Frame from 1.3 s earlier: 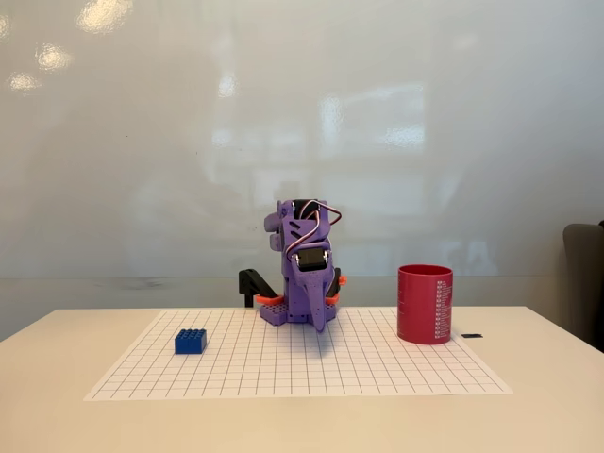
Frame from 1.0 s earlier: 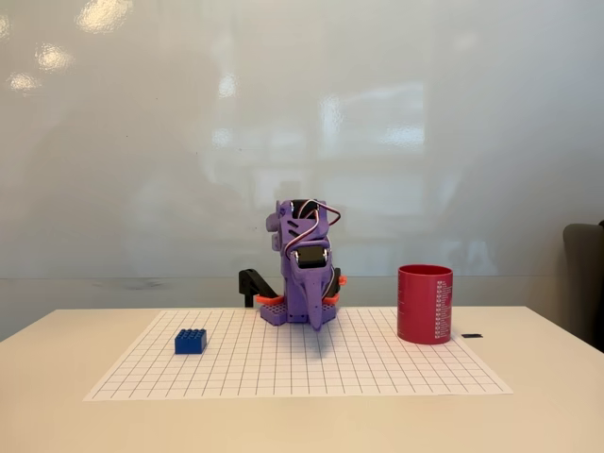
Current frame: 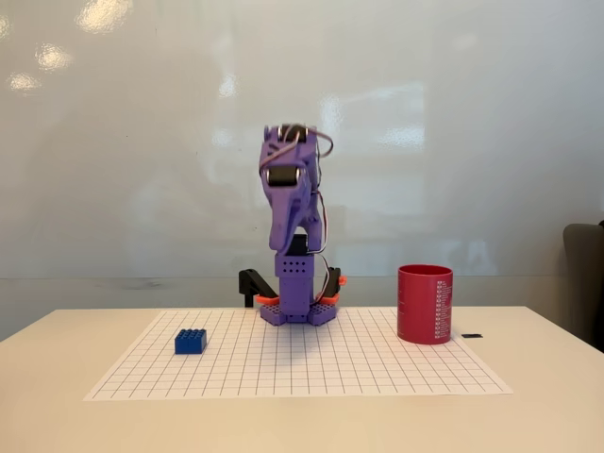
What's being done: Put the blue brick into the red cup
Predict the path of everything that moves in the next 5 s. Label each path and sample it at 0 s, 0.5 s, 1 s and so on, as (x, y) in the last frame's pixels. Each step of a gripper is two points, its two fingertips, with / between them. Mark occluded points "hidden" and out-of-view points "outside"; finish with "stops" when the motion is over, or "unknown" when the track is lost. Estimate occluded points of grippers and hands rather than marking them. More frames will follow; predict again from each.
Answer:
blue toy brick: (191, 342) (191, 342) (191, 342) (191, 342) (191, 342) (193, 341) (196, 341) (193, 335) (166, 267) (235, 182) (412, 189)
gripper: (283, 251)/(283, 251) (257, 255)/(257, 255) (194, 298)/(193, 298) (192, 313)/(191, 313) (205, 321)/(204, 321) (209, 318)/(148, 318) (221, 341)/(159, 343) (214, 348)/(195, 348) (160, 276)/(140, 271) (237, 184)/(217, 169) (415, 205)/(419, 195)

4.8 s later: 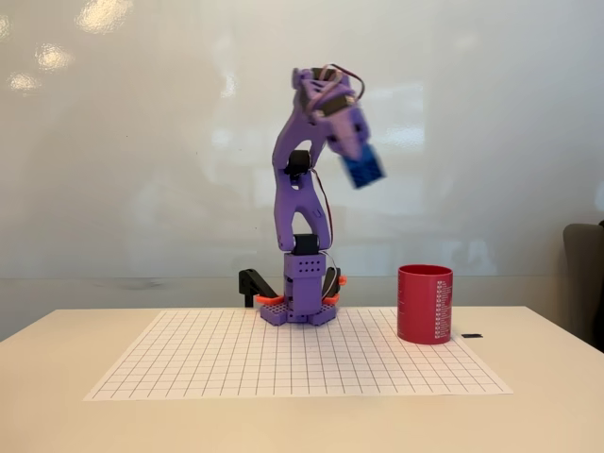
blue toy brick: (361, 165) (419, 216) (425, 240) (428, 247) hidden hidden hidden hidden hidden hidden hidden
gripper: (378, 187)/(372, 173) (426, 220)/(439, 212) (419, 246)/(434, 241) (421, 257)/(436, 254) (420, 254)/(468, 244) (423, 260)/(435, 258) (428, 260)/(428, 260) (353, 242)/(353, 242) (274, 151)/(274, 151) (273, 210)/(273, 210) (292, 332)/(292, 332)

